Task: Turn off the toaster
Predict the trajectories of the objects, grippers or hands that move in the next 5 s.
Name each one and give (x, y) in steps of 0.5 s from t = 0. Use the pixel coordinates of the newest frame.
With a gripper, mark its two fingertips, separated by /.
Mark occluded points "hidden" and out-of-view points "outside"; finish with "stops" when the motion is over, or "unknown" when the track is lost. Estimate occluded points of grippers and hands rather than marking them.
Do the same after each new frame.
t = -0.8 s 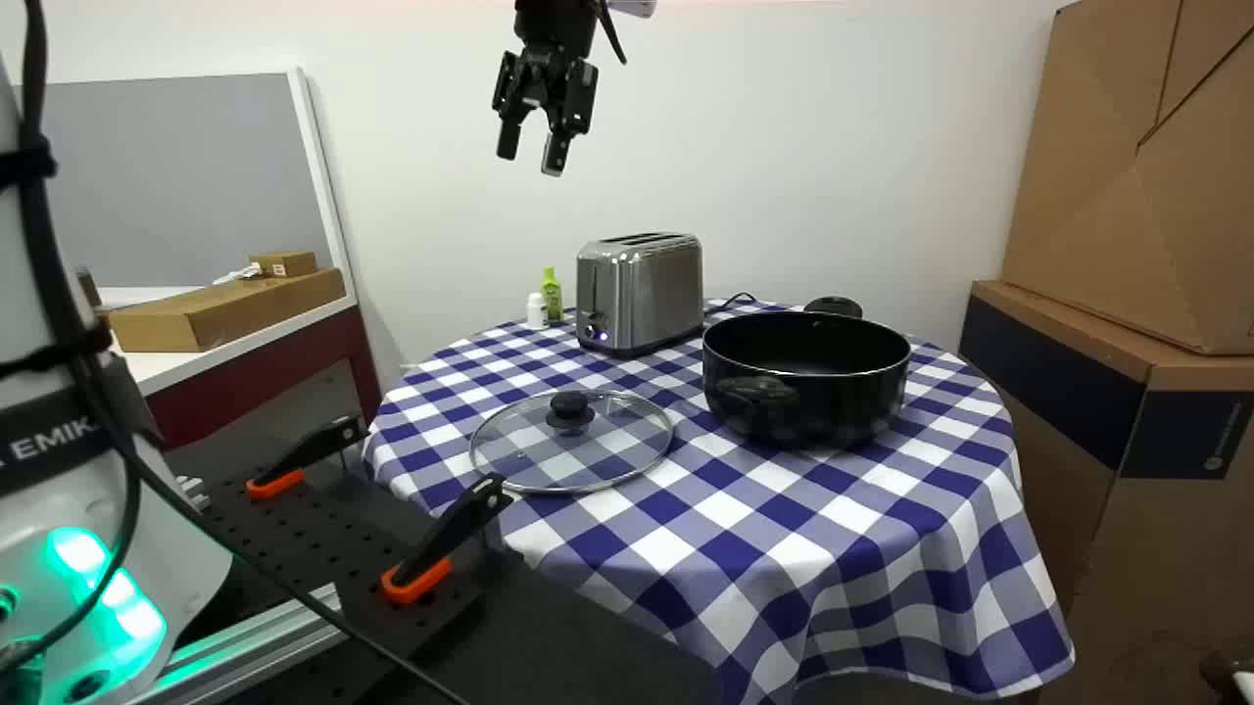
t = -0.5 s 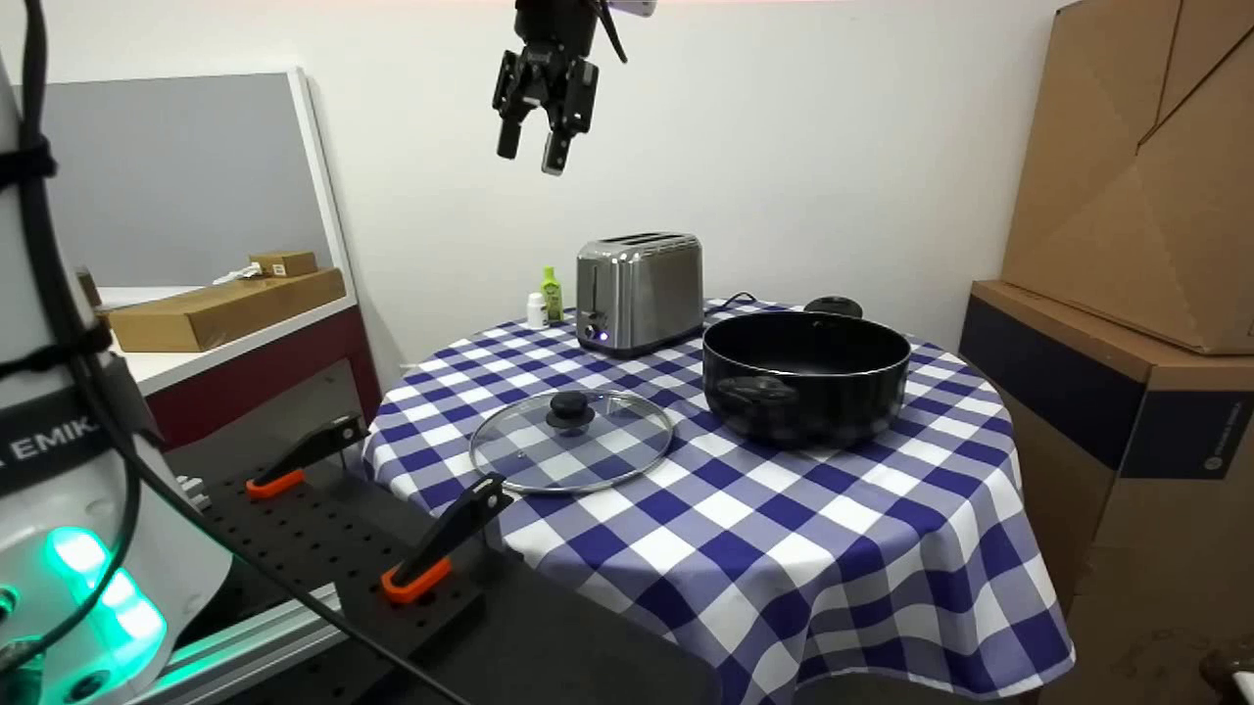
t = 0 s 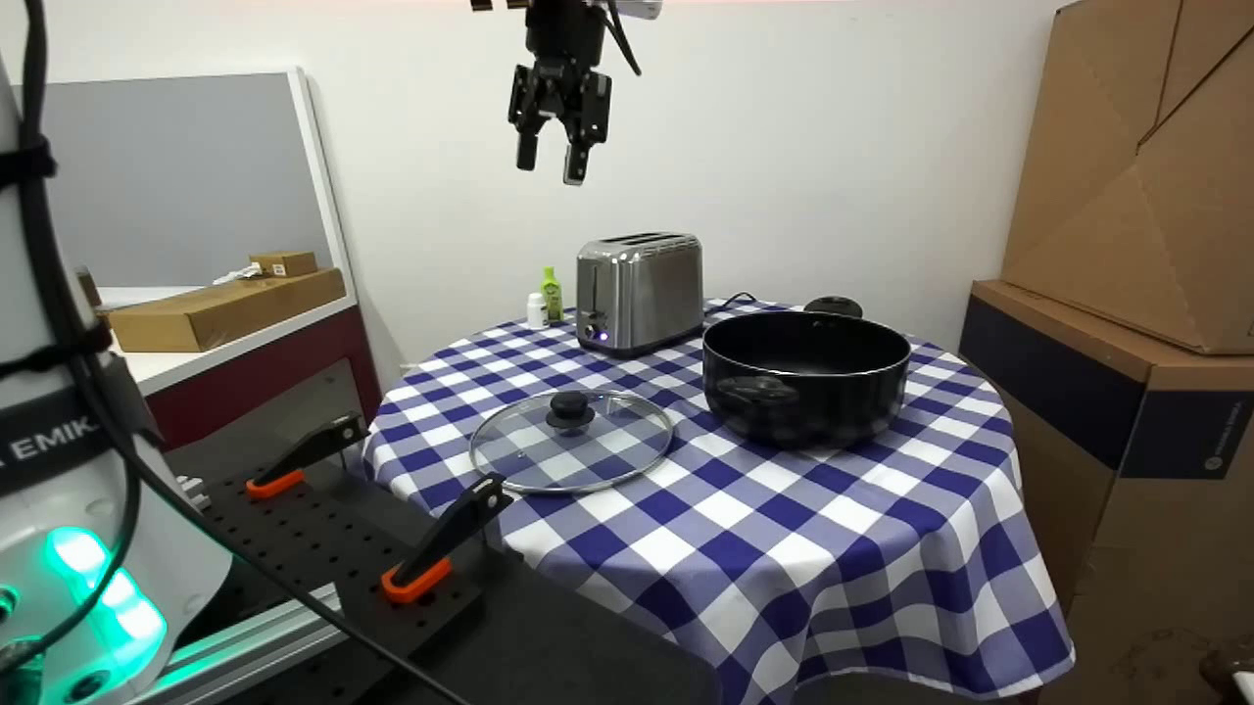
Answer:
gripper: (574, 186)/(529, 173) (622, 242)/(577, 234) (635, 294)/(593, 286) (640, 328)/(601, 319) (640, 348)/(602, 338) (631, 350)/(592, 339) (636, 351)/(596, 341) (639, 350)/(599, 340) (642, 348)/(602, 340) (642, 354)/(601, 347) (629, 372)/(587, 363)

